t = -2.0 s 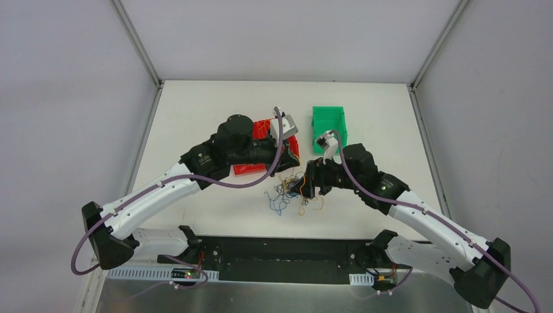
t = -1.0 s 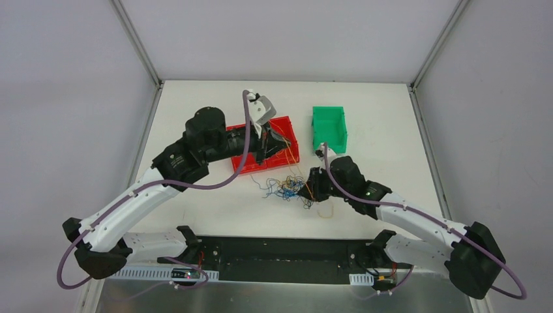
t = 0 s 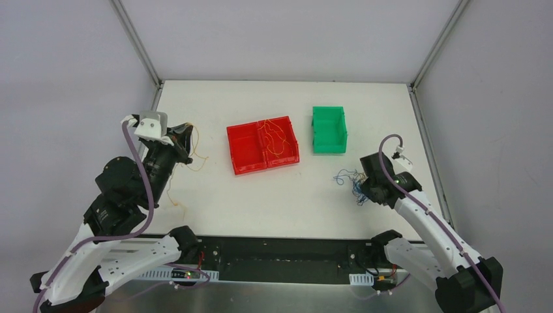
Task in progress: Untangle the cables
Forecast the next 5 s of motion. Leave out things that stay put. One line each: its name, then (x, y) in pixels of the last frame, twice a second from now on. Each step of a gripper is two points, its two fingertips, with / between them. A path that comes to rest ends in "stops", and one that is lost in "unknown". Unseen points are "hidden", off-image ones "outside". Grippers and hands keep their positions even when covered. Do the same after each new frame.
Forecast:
tangled cable bundle: (361, 188) (365, 195) stops
yellow cable: (185, 169) (227, 167) (261, 176) (283, 185) (283, 185) (283, 188) (283, 186) (289, 192) (292, 198) stops
robot's left gripper: (191, 122)/(191, 122) (226, 128)/(226, 128) (279, 144)/(279, 145) (294, 145)/(294, 145) (291, 142)/(291, 142) (297, 146)/(297, 146) (298, 144)/(300, 146) (268, 152)/(287, 159) (250, 199)/(270, 201) (242, 222)/(261, 216) (258, 213)/(264, 207)
robot's right gripper: (366, 190)/(369, 192) (335, 169)/(357, 177) (304, 160)/(318, 154) (279, 171)/(288, 161) (298, 176)/(311, 162) (288, 176)/(298, 165) (288, 164)/(288, 164) (300, 172)/(300, 172) (295, 187)/(295, 187) (288, 187)/(288, 187) (288, 189)/(288, 189)

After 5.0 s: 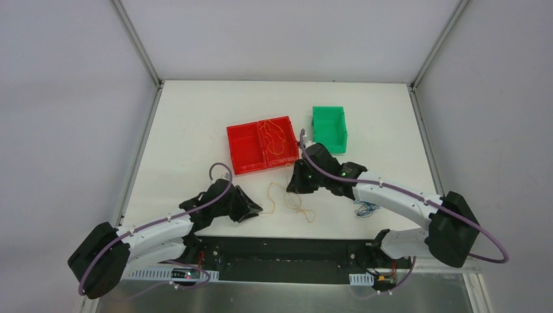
yellow cable: (290, 199) (288, 203) (290, 208) (291, 213) (295, 205) (284, 167) (276, 139) (278, 144) stops
robot's left gripper: (259, 212)/(262, 208) (262, 201)/(262, 201) (261, 203)/(261, 203) (262, 204)/(262, 204) (252, 200)/(264, 193) (231, 187)/(247, 177) (221, 174)/(240, 166) (218, 167)/(236, 158) (224, 164)/(241, 155) (229, 160)/(242, 153) (227, 157)/(242, 148)
robot's right gripper: (288, 189)/(288, 189) (274, 203)/(274, 203) (257, 210)/(269, 206) (264, 217)/(271, 212) (274, 205)/(274, 205) (273, 157)/(273, 157) (269, 127)/(269, 127) (274, 136)/(274, 136) (273, 144)/(273, 144) (273, 142)/(280, 141) (276, 132)/(293, 130)

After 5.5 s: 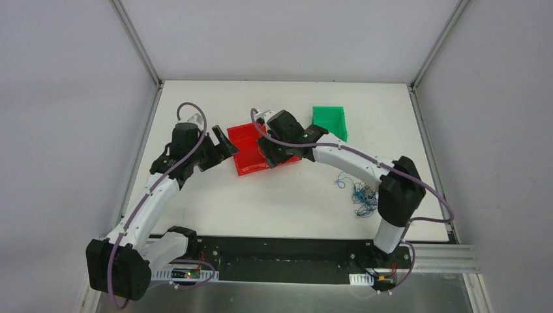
robot's left gripper: (220, 159)/(238, 149) (211, 165)/(230, 154) (191, 166)/(210, 152) (191, 167)/(211, 154) (193, 168)/(213, 154) (197, 168)/(217, 155) (204, 169)/(223, 156) (206, 169)/(227, 157) (224, 164)/(243, 156) (290, 172)/(310, 178) (326, 178)/(343, 185)
robot's right gripper: (268, 162)/(280, 154) (252, 150)/(266, 140) (256, 150)/(270, 140) (262, 148)/(267, 145) (263, 143)/(263, 143) (274, 141)/(274, 141) (272, 147)/(276, 146) (269, 133)/(289, 131) (323, 151)/(345, 154) (364, 171)/(385, 185) (361, 188)/(373, 198)

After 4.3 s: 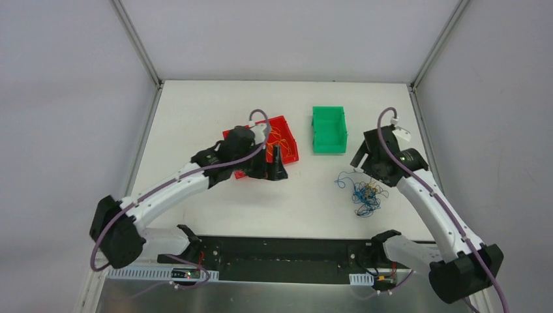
blue cable: (352, 186) (352, 186) (352, 186) (346, 181) (312, 164) (264, 150) (246, 151) (247, 156) stops
robot's left gripper: (268, 172)/(288, 175) (318, 173)/(336, 181) (335, 182)/(345, 186) (332, 181)/(332, 181) (295, 147)/(296, 147) (252, 148)/(252, 148) (236, 150)/(237, 150) (238, 149)/(255, 149) (257, 148)/(273, 150) (275, 157)/(290, 162) (272, 158)/(287, 163)
robot's right gripper: (358, 164)/(381, 176) (362, 190)/(377, 203) (362, 183)/(372, 193) (363, 187)/(371, 196) (376, 192)/(381, 201) (370, 172)/(385, 191) (366, 171)/(381, 189) (367, 188)/(376, 201) (333, 190)/(333, 190) (376, 172)/(388, 191) (378, 190)/(380, 192)

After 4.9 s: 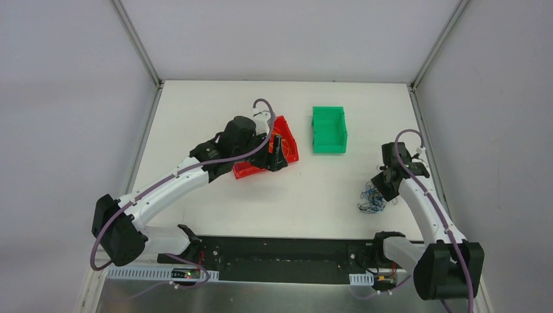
tangled cable bundle: (373, 198) (336, 198) (302, 197) (301, 197) (298, 194) (272, 193) (248, 193) (256, 195) (266, 197) stops
thin black cable: (378, 192) (336, 188) (305, 188) (305, 187) (308, 184) (316, 182) (296, 183) (266, 185) (273, 188) (282, 185) (319, 173)
robot's left gripper: (273, 158)/(288, 163) (272, 159)/(287, 164) (277, 166)/(292, 170) (288, 182)/(303, 185) (295, 192)/(296, 192) (262, 189)/(262, 189) (232, 188)/(233, 188) (250, 193)/(251, 193) (261, 194)/(261, 194) (255, 189)/(255, 189) (245, 191)/(248, 191)
robot's right gripper: (378, 187)/(384, 194) (331, 185)/(331, 186) (316, 177)/(331, 188) (316, 184)/(328, 194) (321, 186)/(321, 186) (384, 174)/(384, 174) (382, 175)/(382, 176) (327, 174)/(337, 186) (284, 173)/(291, 179) (297, 166)/(297, 166) (363, 155)/(363, 155)

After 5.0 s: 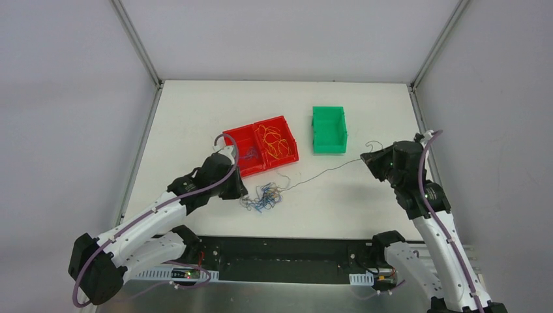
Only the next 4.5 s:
tangled cable bundle: (264, 197) (289, 183) (288, 183) (276, 182) (231, 184) (247, 190) (255, 193) stops
thin black cable: (320, 173) (339, 171) (337, 173) (343, 174) (387, 161) (338, 132) (317, 115) (327, 119) (336, 128) (343, 131)
robot's left gripper: (245, 191)/(247, 191) (240, 193)/(259, 193) (272, 182)/(290, 185) (270, 185)/(270, 185) (223, 187)/(223, 187) (243, 194)/(243, 194) (247, 195)/(247, 195) stops
robot's right gripper: (363, 155)/(363, 155) (370, 156)/(370, 156) (364, 158)/(364, 158) (370, 160)/(370, 160) (400, 161)/(400, 161) (355, 135)/(355, 135) (340, 105)/(340, 105) (355, 108)/(355, 108) (369, 135)/(369, 135) (383, 136)/(383, 136)

